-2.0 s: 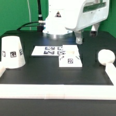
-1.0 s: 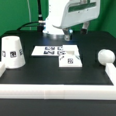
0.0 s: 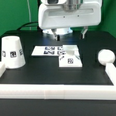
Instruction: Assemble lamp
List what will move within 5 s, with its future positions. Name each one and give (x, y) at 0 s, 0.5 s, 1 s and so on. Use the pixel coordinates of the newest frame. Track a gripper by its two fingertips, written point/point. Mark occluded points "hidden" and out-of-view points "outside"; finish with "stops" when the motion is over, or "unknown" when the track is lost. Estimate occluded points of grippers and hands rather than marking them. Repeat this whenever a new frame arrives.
white lamp base: (70, 57) (70, 57) (70, 57) (70, 57) (70, 57) (71, 58) (77, 66) (89, 72) (101, 77) stops
gripper: (59, 40)/(79, 39) (58, 43)/(77, 43) (60, 46)/(79, 45) (60, 50)/(79, 50) (63, 50)/(77, 50) (63, 50)/(77, 50) (69, 58)/(85, 57) (83, 67)/(101, 66) (92, 71)/(111, 70) (88, 68)/(111, 67) (83, 49)/(104, 48)

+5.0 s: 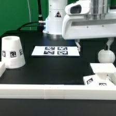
white light bulb: (106, 57) (106, 57) (106, 57) (106, 57) (106, 57) (106, 57) (106, 57) (105, 55) (102, 52) (100, 32) (102, 35)
gripper: (83, 49)/(104, 48) (95, 46)/(115, 45) (94, 47)/(115, 46) (94, 46)/(114, 46) (95, 50)/(115, 50) (97, 55)/outside (96, 59)/(115, 59) (97, 61)/(113, 61) (94, 57)/(110, 57) (90, 37)/(108, 34) (92, 40)/(110, 37)

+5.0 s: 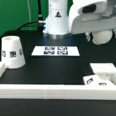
white light bulb: (102, 35) (102, 28) (102, 32) (102, 36) (106, 37) (105, 41) (106, 45) (104, 50) stops
gripper: (92, 40)/(110, 37) (92, 32)/(112, 29) (90, 35)/(111, 33) (93, 36)/(114, 35) (98, 36)/outside (98, 41)/outside (98, 44)/outside (96, 49)/(114, 48) (95, 49)/(113, 48) (94, 48)/(115, 48) (95, 41)/outside

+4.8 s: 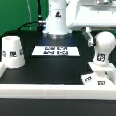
gripper: (95, 44)/outside (95, 34)/outside (96, 39)/outside (94, 43)/(114, 39) (93, 46)/(112, 42) (95, 46)/(110, 43) (94, 46)/(114, 44) (92, 45)/(115, 45) (95, 44)/(114, 47) (98, 44)/(113, 48) (98, 43)/outside

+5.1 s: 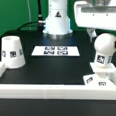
white light bulb: (105, 51) (105, 51) (105, 51) (105, 51) (105, 51) (105, 51) (105, 51) (104, 52) (102, 52) (102, 52) (103, 53)
gripper: (97, 43)/outside (94, 45)/outside (93, 46)/outside (94, 48)/outside (97, 49)/(113, 44) (104, 50)/(107, 44) (109, 53)/(100, 47) (110, 53)/(100, 48) (104, 53)/(99, 48) (98, 53)/(103, 48) (95, 53)/(108, 49)

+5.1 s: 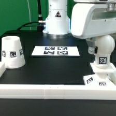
gripper: (95, 53)/(108, 49) (93, 52)/(114, 51) (92, 50)/(114, 53) (93, 50)/(113, 54) (94, 50)/(113, 54) (93, 49)/outside (93, 51)/outside (96, 52)/(115, 48) (102, 54)/(109, 48) (108, 54)/(102, 47) (110, 54)/(98, 48)

